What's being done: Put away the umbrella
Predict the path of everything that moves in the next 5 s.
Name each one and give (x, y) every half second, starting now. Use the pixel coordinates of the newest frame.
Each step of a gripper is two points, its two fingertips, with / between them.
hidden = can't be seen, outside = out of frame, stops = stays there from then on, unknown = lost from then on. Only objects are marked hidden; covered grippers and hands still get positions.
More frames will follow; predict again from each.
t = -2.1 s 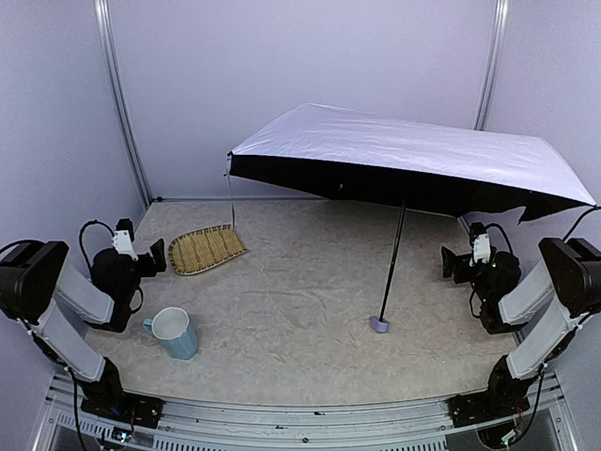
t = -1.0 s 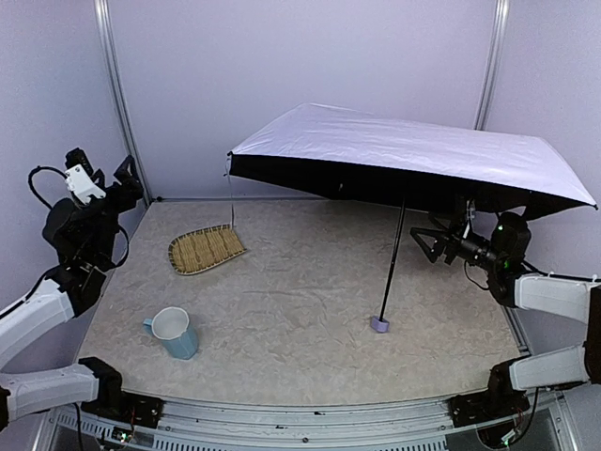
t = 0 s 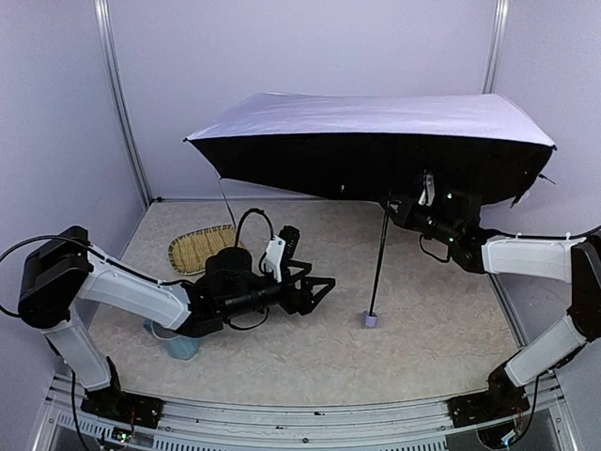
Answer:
lavender folding umbrella: (380, 155) (357, 141) (346, 136) (341, 143) (334, 146) (336, 149) (335, 161) (338, 179) (342, 197) (341, 193) (349, 180)
robot's left gripper: (312, 266)/(334, 281) (353, 277)/(362, 285) (358, 280)/(358, 281) (350, 291)/(351, 291) (350, 291)/(351, 291) (352, 290)/(352, 290) (348, 291)/(349, 292) (346, 293)/(347, 294) (343, 278)/(353, 285) (347, 280)/(353, 285) (340, 282)/(341, 283)
robot's right gripper: (381, 199)/(382, 199) (362, 190)/(364, 191) (356, 184)/(359, 185) (363, 165)/(373, 173) (359, 133)/(363, 139) (356, 141)/(357, 142) (350, 147)/(364, 152) (353, 161)/(369, 161) (338, 142)/(341, 142) (331, 133)/(332, 133) (330, 144)/(333, 144)

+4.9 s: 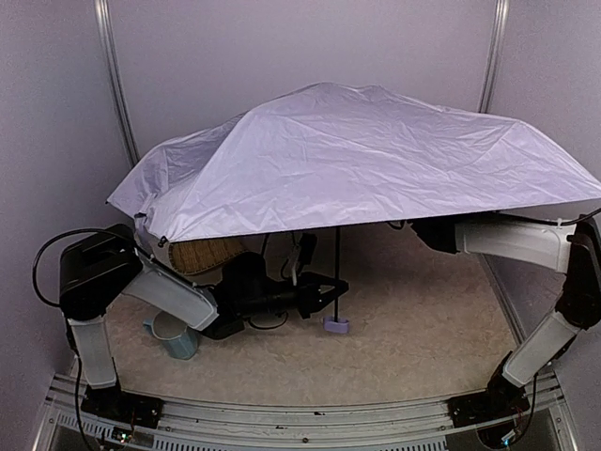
lavender folding umbrella: (347, 174) (352, 194) (343, 168) (333, 145) (332, 155) (334, 154) (334, 159) (339, 176) (325, 234) (338, 247) (360, 228)
robot's left gripper: (345, 283)/(346, 283) (334, 294)/(335, 294) (332, 264)/(333, 264) (332, 260)/(333, 260) (334, 269)/(335, 269) (334, 269)/(335, 269) (329, 272)/(330, 273) (330, 294)/(331, 294) (330, 268)/(331, 269) (330, 260)/(331, 261) (333, 255)/(336, 256)
robot's right gripper: (329, 141)/(332, 141) (334, 165)/(338, 165) (321, 231)/(328, 229) (329, 195)/(348, 194) (335, 149)/(349, 151) (341, 145)/(347, 147) (339, 158)/(342, 159) (336, 188)/(339, 188) (322, 239)/(325, 238) (316, 249)/(327, 247) (324, 240)/(327, 239)

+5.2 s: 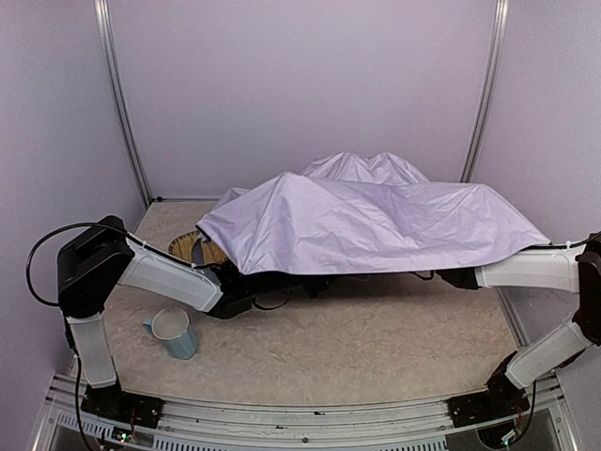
lavender folding umbrella: (368, 221) (464, 172) (469, 185) (425, 231) (366, 276) (362, 258) (366, 252) (377, 255) (380, 260) (369, 251) (369, 249)
robot's left gripper: (344, 259)/(350, 265) (339, 276)/(348, 299) (281, 231)/(295, 242) (273, 198)/(290, 211) (322, 228)/(334, 243) (324, 236)/(325, 238) (297, 209)/(298, 210) (302, 207)/(302, 207) (334, 219)/(334, 220) (315, 203)/(315, 204) (320, 210)/(321, 210)
robot's right gripper: (355, 214)/(358, 214) (466, 153)/(470, 154) (470, 162)/(473, 162) (411, 191)/(414, 188) (336, 278)/(337, 269) (333, 287)/(339, 252) (397, 252)/(420, 229) (411, 247)/(435, 226) (354, 260)/(370, 234) (348, 268)/(362, 246) (351, 256)/(361, 246)

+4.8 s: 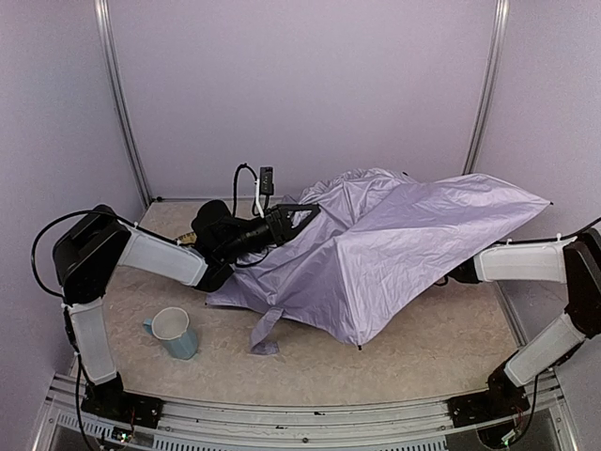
lavender folding umbrella: (369, 249) (368, 249) (412, 203) (412, 210) (345, 287) (317, 318) (317, 318) (317, 318) (314, 320) stops
robot's left gripper: (317, 207)/(317, 207) (319, 208)/(320, 209) (280, 174)/(295, 184) (263, 177)/(283, 190) (275, 209)/(295, 226) (310, 251)/(326, 267) (307, 255)/(323, 272) (301, 243)/(318, 261) (282, 238)/(301, 256) (296, 265)/(309, 292) (312, 341)/(307, 382)
robot's right gripper: (355, 254)/(368, 241) (350, 251)/(350, 250) (398, 201)/(399, 200) (414, 170)/(415, 168) (353, 319)/(353, 313) (349, 328)/(357, 292) (358, 297)/(365, 260) (304, 214)/(327, 194) (318, 277)/(330, 268) (317, 286)/(328, 276) (312, 261)/(324, 250)

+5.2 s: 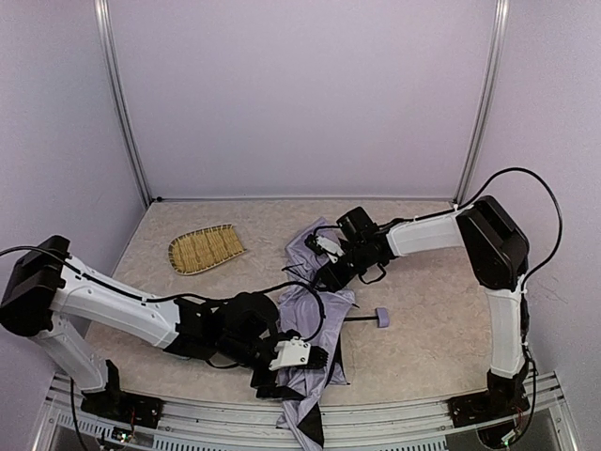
lavender folding umbrella: (313, 322) (312, 327) (305, 345) (304, 341) (303, 340) (303, 340) (295, 324) (273, 325) (274, 321) (305, 306) (301, 305)
robot's left gripper: (312, 359)/(305, 398) (317, 350)/(317, 350) (306, 270)/(307, 270) (298, 270)/(298, 270) (300, 282)/(300, 282) (301, 284)/(302, 284) (279, 259)/(296, 276) (252, 240)/(274, 261) (255, 240)/(276, 256) (267, 225)/(289, 229) (265, 216)/(283, 215)
robot's right gripper: (312, 287)/(322, 278) (310, 294)/(320, 285) (308, 315)/(314, 306) (331, 296)/(341, 289) (350, 264)/(357, 235) (321, 310)/(321, 283) (325, 260)/(325, 260) (326, 280)/(326, 280) (338, 264)/(338, 264) (353, 268)/(353, 268) (362, 265)/(362, 265)

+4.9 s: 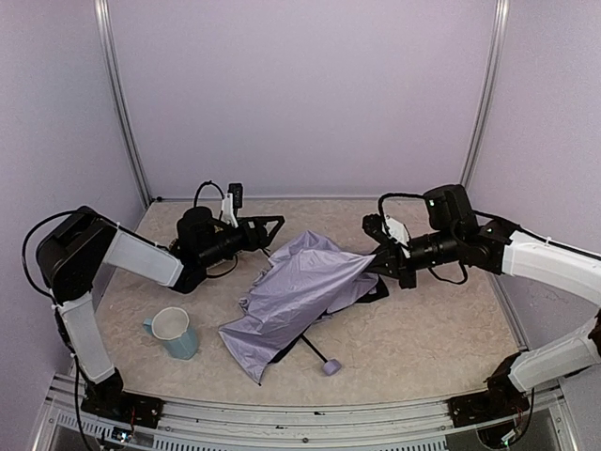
lavender folding umbrella: (298, 303) (318, 319) (323, 329) (319, 332) (322, 334) (323, 337) (308, 334) (313, 317) (315, 316) stops
robot's left gripper: (264, 218)/(281, 218) (282, 228)/(308, 239) (278, 209)/(312, 229) (266, 209)/(292, 241) (323, 324)/(323, 355) (340, 270)/(340, 271) (311, 287)/(311, 287) (316, 265)/(316, 265) (310, 292)/(310, 292) stops
robot's right gripper: (361, 266)/(361, 266) (362, 267)/(372, 241) (345, 292)/(354, 258) (339, 320)/(347, 285) (330, 311)/(341, 297) (310, 325)/(312, 311) (328, 284)/(337, 272) (330, 296)/(338, 292) (344, 278)/(356, 264) (314, 362)/(316, 344) (322, 298)/(322, 297)

